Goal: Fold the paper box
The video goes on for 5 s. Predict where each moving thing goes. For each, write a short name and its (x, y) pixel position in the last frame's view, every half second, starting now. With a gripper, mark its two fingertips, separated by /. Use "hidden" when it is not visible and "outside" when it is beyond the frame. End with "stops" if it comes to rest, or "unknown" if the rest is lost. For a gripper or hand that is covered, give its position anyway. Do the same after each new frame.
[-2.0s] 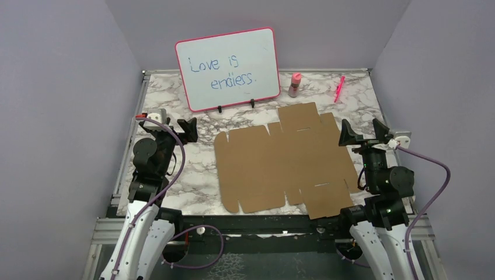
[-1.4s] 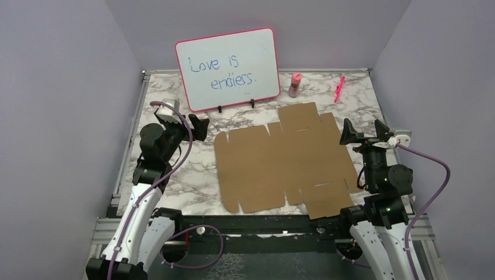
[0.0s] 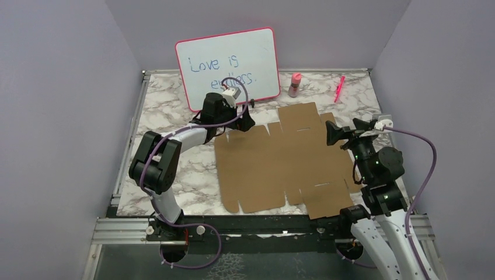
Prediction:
brown cardboard box blank: (285, 162) (285, 162) (282, 162) (278, 161) (273, 163) (273, 163) (273, 163) (273, 163) (272, 164) (265, 169) (256, 174)
robot's left gripper: (238, 117)/(254, 122) (226, 135)/(244, 137) (223, 145)/(241, 146) (220, 158)/(237, 157) (215, 151)/(233, 151) (231, 126)/(247, 125) (250, 116)/(259, 116) (256, 115)/(260, 115) (256, 116)/(256, 116) (241, 122)/(241, 122) (218, 133)/(218, 133)
robot's right gripper: (327, 120)/(352, 118) (309, 136)/(328, 139) (299, 146)/(317, 151) (289, 137)/(305, 141) (284, 142)/(301, 143) (286, 143)/(303, 143) (289, 141)/(305, 139) (289, 145)/(306, 143) (288, 146)/(305, 144) (287, 143)/(304, 141) (286, 141)/(303, 140)

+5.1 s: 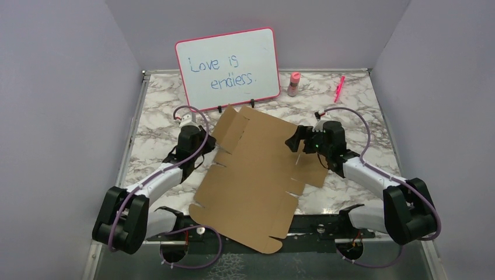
brown cardboard box blank: (254, 176) (258, 176) (263, 176) (269, 180) stops
robot's left gripper: (213, 139)/(215, 138) (202, 150)/(219, 144) (215, 163)/(231, 159) (222, 179)/(237, 176) (215, 143)/(233, 139) (218, 120)/(234, 115) (225, 121)/(239, 118) (230, 120)/(239, 117) (241, 121)/(250, 120) (236, 119)/(248, 119) (237, 114)/(252, 115)
robot's right gripper: (286, 141)/(303, 141) (288, 145)/(305, 147) (284, 135)/(302, 138) (281, 135)/(298, 136) (277, 134)/(293, 134) (277, 139)/(292, 138) (276, 141)/(291, 139) (276, 142)/(290, 140) (275, 142)/(290, 140) (275, 141)/(290, 139) (284, 120)/(301, 120)

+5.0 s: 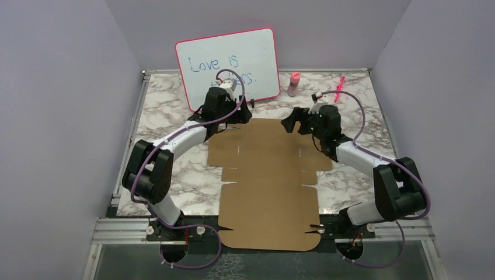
robot's left gripper: (236, 114)/(251, 115) (249, 128)/(264, 131) (251, 135)/(266, 137) (251, 135)/(266, 138) (251, 136)/(266, 138) (252, 136)/(266, 138) (252, 136)/(266, 138) (248, 131)/(264, 133) (230, 143)/(248, 144) (210, 153)/(230, 150) (211, 172)/(230, 168)
robot's right gripper: (283, 120)/(300, 120) (299, 117)/(317, 121) (299, 121)/(315, 125) (294, 122)/(310, 126) (291, 120)/(305, 123) (283, 121)/(295, 123) (278, 120)/(290, 121) (282, 114)/(297, 113) (268, 144)/(282, 141) (262, 151)/(275, 148) (259, 146)/(272, 143)

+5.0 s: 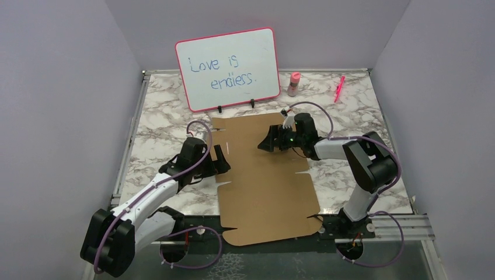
robot's left gripper: (211, 171)/(230, 167) (217, 177)/(234, 171) (220, 174)/(236, 169) (227, 167)/(243, 162) (236, 169)/(252, 166) (229, 152)/(248, 152) (243, 149)/(260, 150) (245, 153)/(262, 156) (246, 152)/(263, 155) stops
robot's right gripper: (259, 146)/(272, 143) (259, 146)/(272, 143) (260, 146)/(272, 143) (260, 146)/(273, 143) (260, 146)/(273, 143) (262, 146)/(275, 143) (286, 140)/(305, 140) (298, 152)/(316, 157) (293, 157)/(310, 162) (288, 157)/(302, 159) (283, 159)/(296, 161)

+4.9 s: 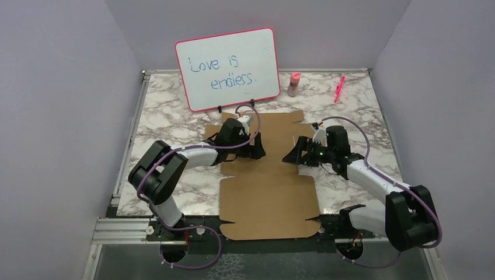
robot's left gripper: (249, 151)/(265, 154) (244, 141)/(262, 144) (211, 133)/(230, 130) (195, 145)/(210, 139) (203, 152)/(210, 148) (209, 148)/(209, 148) (216, 144)/(216, 144) (226, 142)/(226, 142) (239, 145)/(240, 146) (249, 145)/(251, 146) (251, 146)/(257, 149)
robot's right gripper: (283, 159)/(296, 161) (286, 146)/(300, 145) (270, 141)/(283, 139) (264, 145)/(277, 142) stops

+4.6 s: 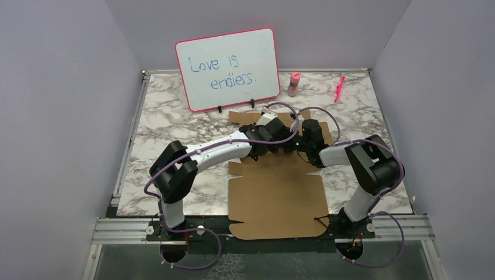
brown cardboard box blank: (276, 174) (276, 173) (275, 172) (275, 172) (275, 172) (274, 172) (270, 172) (265, 172) (264, 173) (261, 175) (261, 176)
robot's left gripper: (250, 145)/(253, 146) (251, 146)/(257, 149) (246, 132)/(261, 138) (248, 131)/(267, 136) (248, 138)/(265, 142) (243, 142)/(260, 146) (242, 142)/(259, 146) (242, 142)/(259, 145) (244, 141)/(260, 145) (245, 141)/(261, 144) (241, 134)/(258, 136)
robot's right gripper: (263, 145)/(276, 144) (264, 145)/(276, 143) (268, 142)/(282, 140) (291, 134)/(311, 135) (324, 130)/(340, 141) (321, 138)/(330, 146) (318, 138)/(319, 138) (310, 137)/(311, 137) (295, 135)/(295, 135) (286, 139)/(288, 139) (290, 133)/(300, 129)

